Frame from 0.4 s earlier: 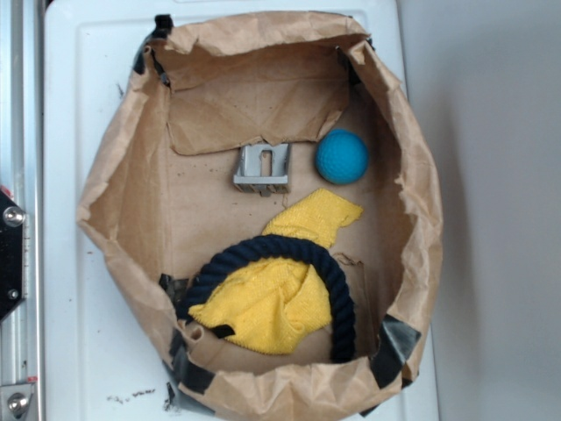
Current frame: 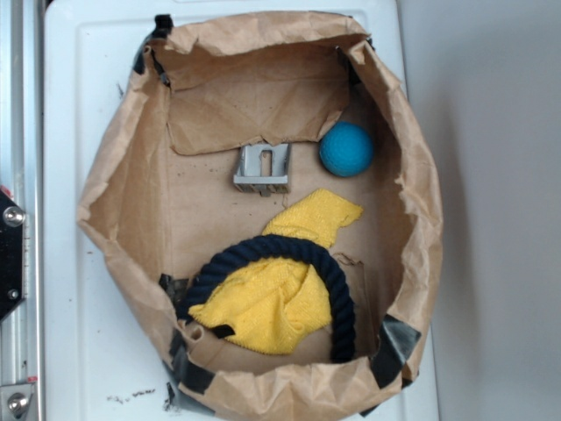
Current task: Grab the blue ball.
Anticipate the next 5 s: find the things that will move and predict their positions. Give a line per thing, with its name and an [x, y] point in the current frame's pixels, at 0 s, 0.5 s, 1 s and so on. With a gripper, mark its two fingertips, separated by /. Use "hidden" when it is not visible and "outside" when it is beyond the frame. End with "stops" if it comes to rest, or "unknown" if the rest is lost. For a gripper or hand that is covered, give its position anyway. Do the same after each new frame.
black robot gripper: outside outside [237, 235]/[263, 110] [269, 229]/[292, 109] [300, 224]/[326, 105] [299, 224]/[326, 107] [313, 212]/[335, 110] [353, 203]/[361, 110] [362, 194]/[365, 112] [355, 178]/[362, 119] [311, 237]/[322, 182]

